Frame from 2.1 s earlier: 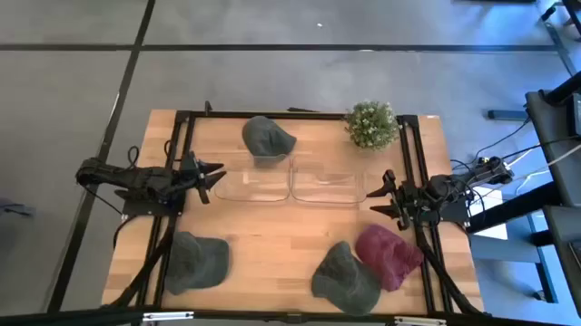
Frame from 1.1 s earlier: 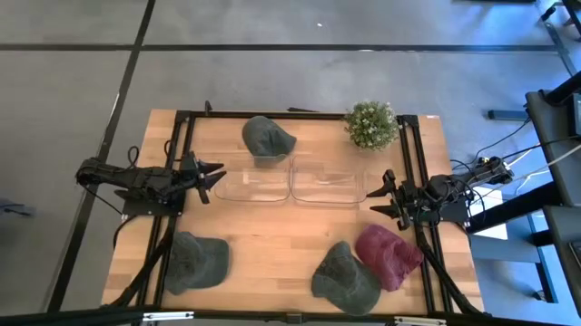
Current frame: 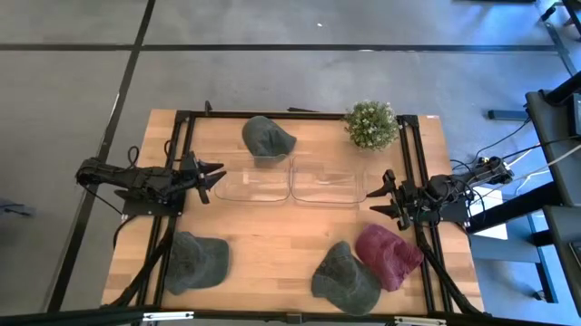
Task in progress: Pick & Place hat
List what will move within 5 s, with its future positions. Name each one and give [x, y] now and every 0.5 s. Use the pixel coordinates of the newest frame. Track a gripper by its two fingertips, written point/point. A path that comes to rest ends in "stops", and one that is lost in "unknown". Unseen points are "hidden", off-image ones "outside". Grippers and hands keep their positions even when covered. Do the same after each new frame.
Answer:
maroon baseball cap: [388, 256] [388, 256] [388, 256] [388, 256] [388, 256] [388, 256] [388, 256] [388, 256] [387, 257] [390, 250] [401, 233]
robot's left gripper: [224, 165]/[227, 172] [224, 165]/[227, 172] [224, 165]/[227, 172] [224, 164]/[226, 170] [220, 158]/[224, 163] [220, 158]/[224, 163] [217, 154]/[221, 158] [217, 154]/[221, 159] [217, 154]/[221, 158] [216, 152]/[220, 157] [213, 150]/[218, 154]
robot's right gripper: [369, 207]/[366, 197] [367, 201]/[367, 189] [368, 192]/[368, 181] [376, 171]/[377, 162] [362, 174]/[364, 165] [375, 243]/[383, 238] [405, 265]/[413, 259] [403, 277]/[411, 271] [405, 277]/[410, 272] [406, 269]/[406, 269] [396, 223]/[396, 223]

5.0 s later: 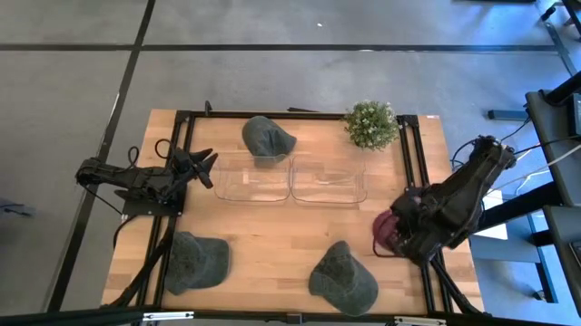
maroon baseball cap: [401, 233] [371, 183] [350, 161] [348, 173] stops
robot's left gripper: [213, 150]/[218, 154] [213, 150]/[218, 154] [213, 150]/[218, 154] [213, 149]/[217, 153] [212, 149]/[217, 153] [216, 151]/[220, 155] [218, 153]/[221, 157] [223, 160]/[225, 167] [229, 186]/[226, 192] [222, 213]/[220, 220] [194, 235]/[193, 243]
robot's right gripper: [396, 223]/[396, 223] [369, 167]/[369, 167] [361, 158]/[361, 158] [357, 171]/[357, 171] [356, 171]/[360, 163] [336, 155]/[341, 146] [328, 156]/[333, 146] [327, 158]/[332, 148] [328, 153]/[333, 143] [329, 147]/[335, 137] [329, 146]/[335, 137]

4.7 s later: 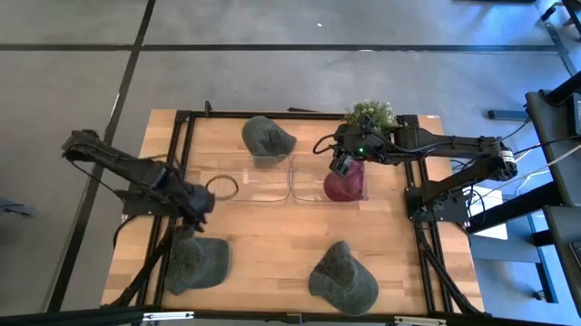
gray baseball cap: [195, 263] [195, 263] [195, 263] [195, 263] [195, 263] [195, 263] [200, 266] [208, 257] [223, 223] [229, 178] [230, 172]
robot's left gripper: [205, 225]/[203, 233] [184, 243]/[183, 251] [178, 253]/[178, 259] [178, 252]/[178, 262] [180, 255]/[180, 268] [178, 257]/[178, 266] [180, 265]/[180, 266] [195, 260]/[195, 260] [214, 217]/[214, 217] [225, 168]/[225, 168] [226, 163]/[226, 163]

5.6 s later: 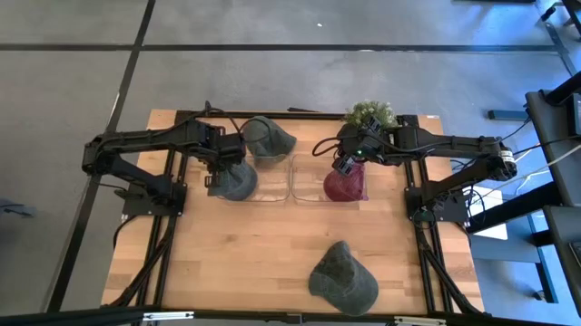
gray baseball cap: [268, 140] [268, 140] [268, 140] [268, 140] [268, 140] [268, 140] [268, 140] [268, 140] [271, 133] [282, 118] [278, 157]
robot's left gripper: [223, 160]/[223, 163] [222, 157]/[222, 164] [216, 148]/[218, 160] [224, 125]/[230, 136] [260, 113]/[266, 121] [262, 130]/[268, 137] [262, 133]/[268, 139] [261, 130]/[265, 135] [267, 123]/[267, 123] [283, 106]/[283, 106] [278, 152]/[278, 152]
robot's right gripper: [336, 146]/[342, 137] [336, 146]/[342, 137] [336, 146]/[342, 137] [336, 145]/[342, 137] [338, 139]/[345, 132] [339, 135]/[347, 128] [339, 135]/[347, 128] [339, 135]/[347, 128] [339, 135]/[347, 128] [337, 139]/[344, 133] [314, 149]/[319, 145]

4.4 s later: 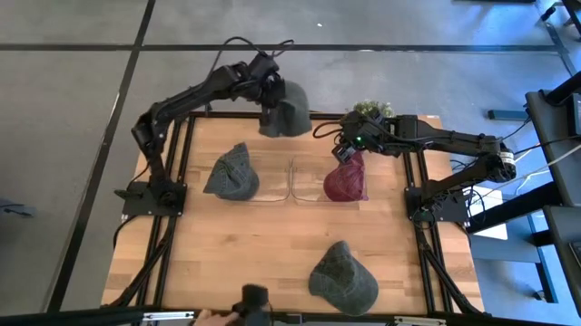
gray baseball cap: [283, 109] [277, 154] [281, 168] [286, 156] [290, 144] [293, 131] [297, 118] stops
robot's left gripper: [281, 103]/[281, 103] [277, 145]/[277, 145] [280, 159]/[280, 159] [285, 154]/[284, 154] [283, 148]/[279, 153] [250, 113]/[254, 122] [268, 119]/[268, 127] [270, 116]/[269, 126] [273, 112]/[273, 122] [272, 110]/[273, 119] [272, 114]/[272, 116]
robot's right gripper: [339, 136]/[346, 129] [319, 145]/[324, 140] [309, 153]/[312, 149] [306, 156]/[307, 154] [308, 154]/[308, 154] [322, 135]/[322, 135] [330, 128]/[330, 128] stops

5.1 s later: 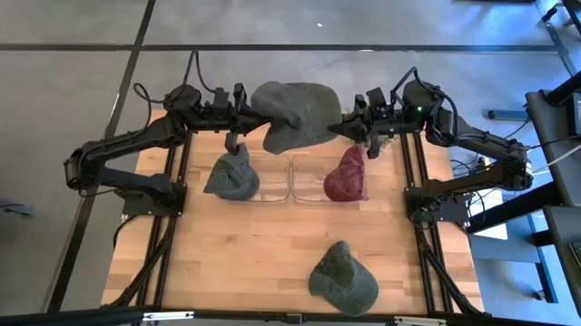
gray baseball cap: [296, 115] [292, 126] [252, 161] [251, 169] [254, 176] [253, 176] [253, 176] [258, 165] [252, 168] [245, 175] [242, 177]
robot's left gripper: [271, 116]/[271, 117] [262, 120]/[262, 121] [257, 148]/[257, 148] [262, 156]/[262, 156] [257, 165]/[257, 165] [255, 168]/[255, 168] [245, 164]/[245, 164] [251, 153]/[251, 154] [246, 163]/[246, 164] [243, 169]/[243, 170] [246, 169]/[246, 172]
robot's right gripper: [328, 128]/[328, 127] [330, 138]/[330, 132] [335, 119]/[339, 110] [332, 124]/[336, 115] [324, 129]/[328, 120] stops

